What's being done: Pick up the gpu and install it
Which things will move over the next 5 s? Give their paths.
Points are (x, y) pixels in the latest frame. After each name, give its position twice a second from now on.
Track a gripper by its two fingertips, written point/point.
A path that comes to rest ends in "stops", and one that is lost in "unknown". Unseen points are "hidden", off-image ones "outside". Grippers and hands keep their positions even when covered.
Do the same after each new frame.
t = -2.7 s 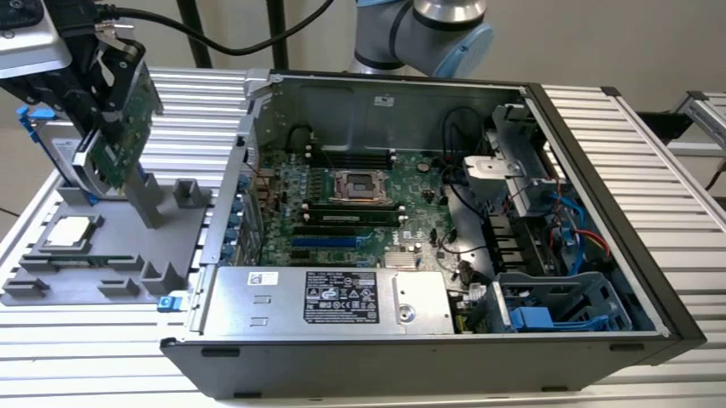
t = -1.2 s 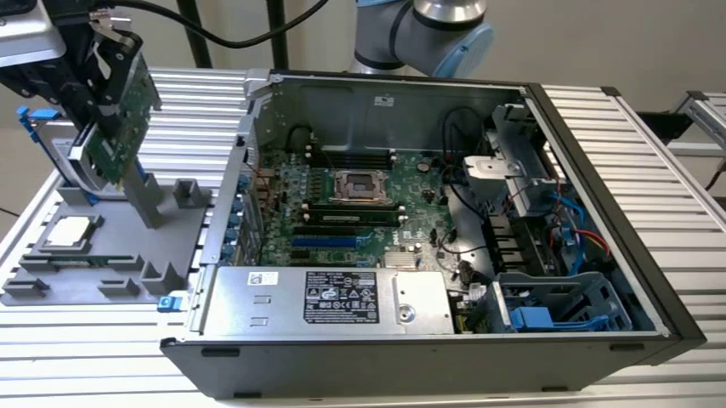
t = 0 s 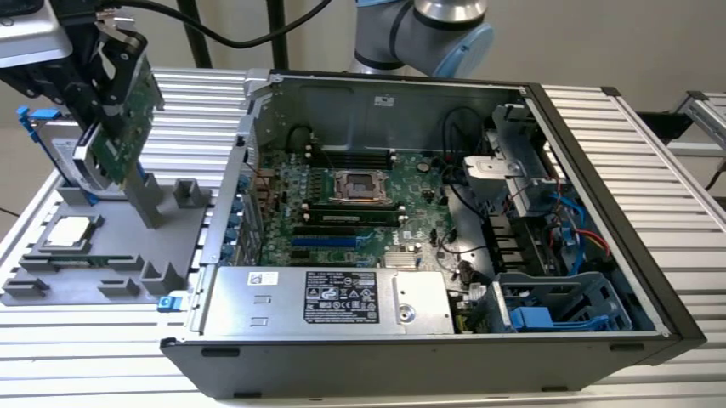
green graphics card: (120, 125) (127, 125) (133, 126) (140, 127) (146, 128) (150, 127) (151, 126) (152, 124) stops
gripper: (104, 131)/(104, 131) (112, 131)/(112, 131) (120, 131)/(120, 131) (128, 132)/(128, 132) (133, 131)/(133, 131) (136, 131)/(136, 131) (138, 130)/(138, 130) (139, 126)/(139, 126) stops

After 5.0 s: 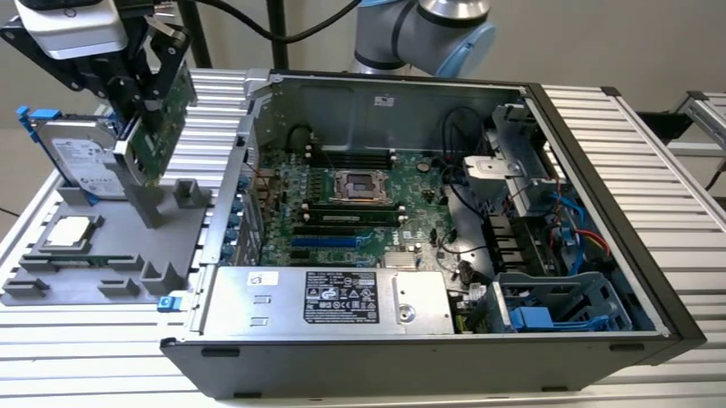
green graphics card: (158, 124) (164, 124) (170, 125) (175, 125) (179, 126) (183, 127) (189, 127) (195, 127) (202, 127) (208, 127) (214, 127)
gripper: (143, 126)/(143, 126) (151, 126)/(151, 126) (158, 126)/(158, 126) (163, 126)/(163, 126) (167, 125)/(167, 125) (172, 125)/(172, 125) (179, 125)/(179, 125) (187, 125)/(187, 125) (194, 125)/(194, 125) (201, 125)/(201, 125) (208, 126)/(208, 126)

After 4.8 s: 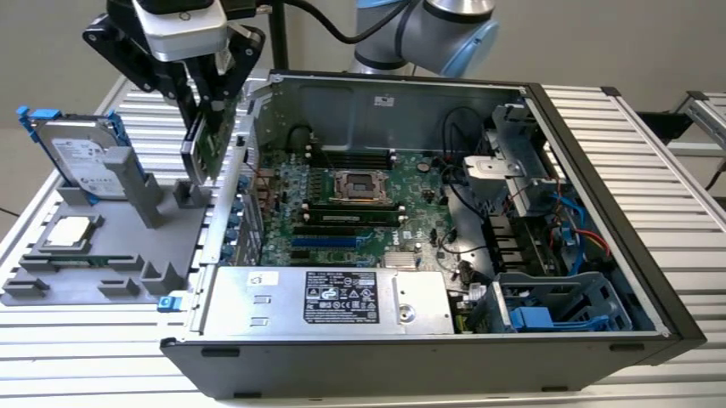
green graphics card: (212, 127) (218, 126) (223, 126) (228, 127) (233, 127) (237, 127) (241, 127) (244, 127) (247, 128) (251, 128) (254, 128)
gripper: (205, 126)/(205, 126) (212, 126)/(212, 126) (218, 126)/(218, 126) (223, 126)/(223, 126) (229, 126)/(229, 126) (233, 126)/(233, 126) (238, 127)/(238, 127) (242, 127)/(242, 127) (246, 127)/(246, 127) (252, 127)/(252, 127) (257, 127)/(257, 127)

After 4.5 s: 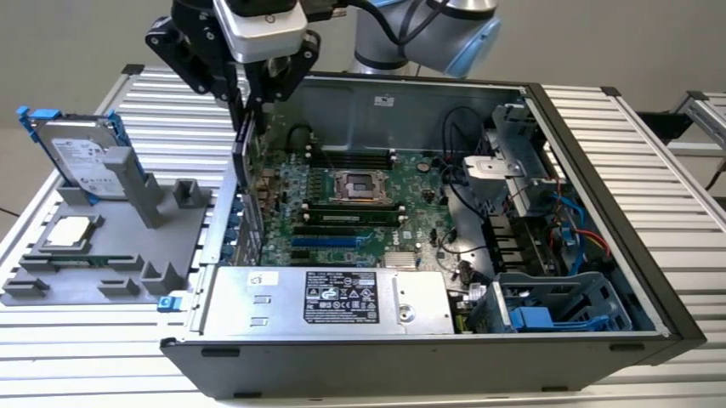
green graphics card: (251, 128) (254, 128) (258, 128) (262, 128) (265, 128) (269, 128) (272, 128) (276, 128) (279, 128) (283, 128) (287, 128)
gripper: (252, 127)/(252, 127) (257, 127)/(257, 127) (261, 127)/(261, 127) (265, 127)/(265, 127) (269, 127)/(269, 127) (272, 127)/(272, 127) (276, 127)/(276, 127) (280, 127)/(280, 127) (283, 128)/(283, 128) (287, 128)/(287, 128) (291, 128)/(291, 128)

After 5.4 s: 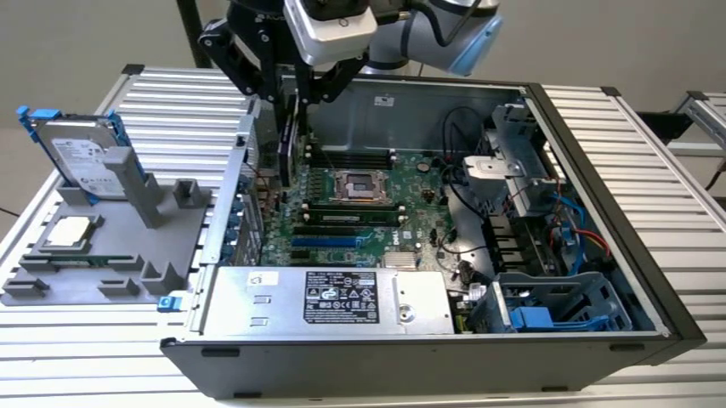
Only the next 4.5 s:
green graphics card: (290, 128) (294, 128) (297, 128) (301, 128) (305, 128) (310, 128) (316, 128) (321, 128) (326, 128) (332, 128)
gripper: (293, 128)/(293, 128) (297, 128)/(297, 128) (300, 128)/(300, 128) (304, 128)/(304, 128) (308, 128)/(308, 128) (312, 128)/(312, 128) (318, 128)/(318, 128) (323, 128)/(323, 128) (327, 128)/(327, 128) (333, 128)/(333, 128)

